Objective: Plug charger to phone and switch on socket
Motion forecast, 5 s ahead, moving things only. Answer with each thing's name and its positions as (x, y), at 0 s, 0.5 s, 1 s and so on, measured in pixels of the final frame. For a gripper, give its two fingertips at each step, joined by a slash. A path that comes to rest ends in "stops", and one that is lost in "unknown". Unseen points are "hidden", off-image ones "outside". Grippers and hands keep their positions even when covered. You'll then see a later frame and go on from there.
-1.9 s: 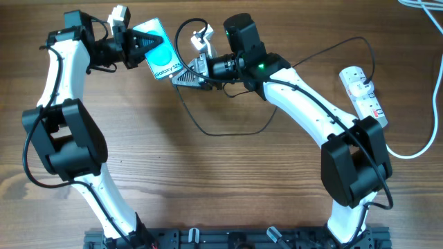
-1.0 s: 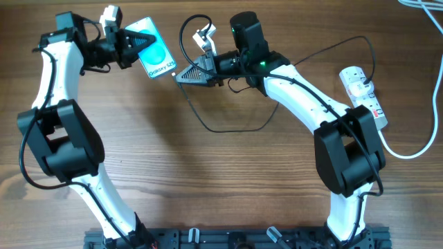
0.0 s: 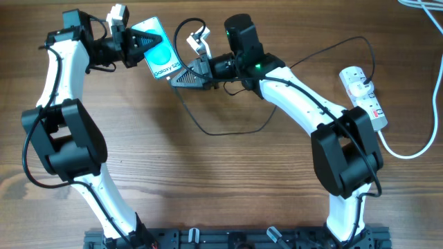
blue-screen smartphone: (156, 48) (155, 47) (154, 47) (155, 47) (158, 47) (158, 47) (159, 47) (159, 47) (163, 47) (166, 48) (175, 64)
robot's left gripper: (161, 40)/(161, 39) (161, 40)/(161, 39) (165, 40)/(165, 39) (158, 39)/(158, 39) (163, 40)/(162, 39) (163, 40)/(163, 39) (164, 40)/(164, 39) (164, 40)/(164, 39) (169, 40)/(169, 40) (172, 41)/(171, 40) (166, 52)/(166, 51)
robot's right gripper: (173, 84)/(173, 84) (174, 82)/(174, 82) (174, 79)/(175, 79) (176, 81)/(176, 81) (176, 81)/(176, 81) (176, 81)/(176, 81) (176, 80)/(176, 80) (177, 80)/(177, 80) (179, 79)/(179, 79) (179, 77)/(181, 79) (186, 68)/(195, 76)

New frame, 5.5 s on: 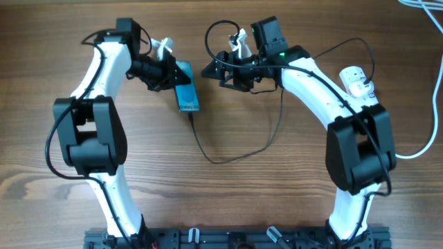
blue-screen smartphone: (186, 86) (201, 93) (210, 97) (218, 99) stops
black charging cable: (280, 115) (291, 116) (297, 116) (301, 117) stops
robot's left gripper: (189, 82)/(189, 82) (200, 87)/(200, 87) (207, 100)/(213, 96) (198, 101)/(208, 95) (158, 61)/(188, 49) stops
robot's right gripper: (203, 74)/(220, 83) (230, 75)/(257, 79) (231, 79)/(258, 83) (232, 82)/(261, 83) (341, 55)/(373, 72) (390, 62)/(417, 87) (379, 82)/(404, 104) (375, 93)/(401, 113) (369, 96)/(395, 116) stops

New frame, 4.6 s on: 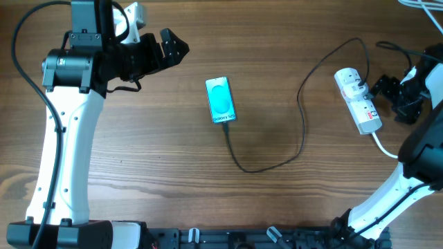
white power strip: (358, 101) (357, 101) (357, 101) (355, 102) (355, 102) (355, 102) (355, 102) (355, 102) (352, 103) (348, 104) (347, 104)
robot's right gripper: (369, 98)/(395, 118) (368, 95)/(393, 115) (366, 98)/(391, 117) (366, 98)/(391, 116) (364, 97)/(388, 116) (365, 96)/(389, 114) (364, 96)/(387, 114) (363, 97)/(387, 116) (364, 99)/(386, 115) (357, 99)/(381, 113) (358, 102)/(376, 112)

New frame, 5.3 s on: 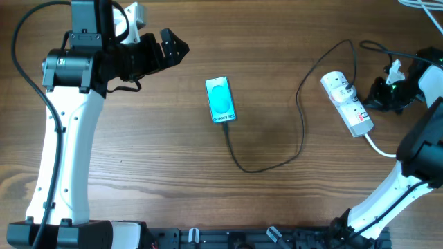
robot's right gripper: (363, 103)/(363, 104) (356, 94)/(356, 94) (353, 96)/(354, 96) (351, 97)/(351, 97) (352, 97)/(352, 97) (352, 98)/(352, 99) (352, 100)/(352, 100) (351, 100)/(351, 101) (350, 101)/(350, 101) (393, 66)/(397, 68) (370, 92)/(410, 97)

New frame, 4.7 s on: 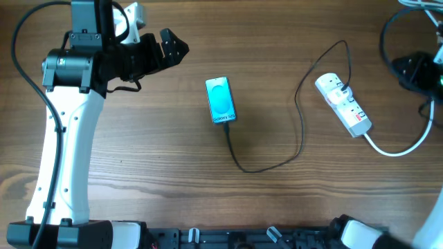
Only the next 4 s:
robot's left gripper: (156, 61)/(186, 49) (156, 61)/(186, 49) (156, 61)/(186, 49) (156, 61)/(186, 49) (156, 62)/(186, 49) (122, 66)/(164, 72) (130, 126)/(167, 132) (132, 130)/(168, 136) (132, 130)/(168, 135)
robot's right gripper: (394, 62)/(403, 65) (357, 102)/(396, 97) (316, 108)/(359, 84) (299, 137)/(334, 123) stops

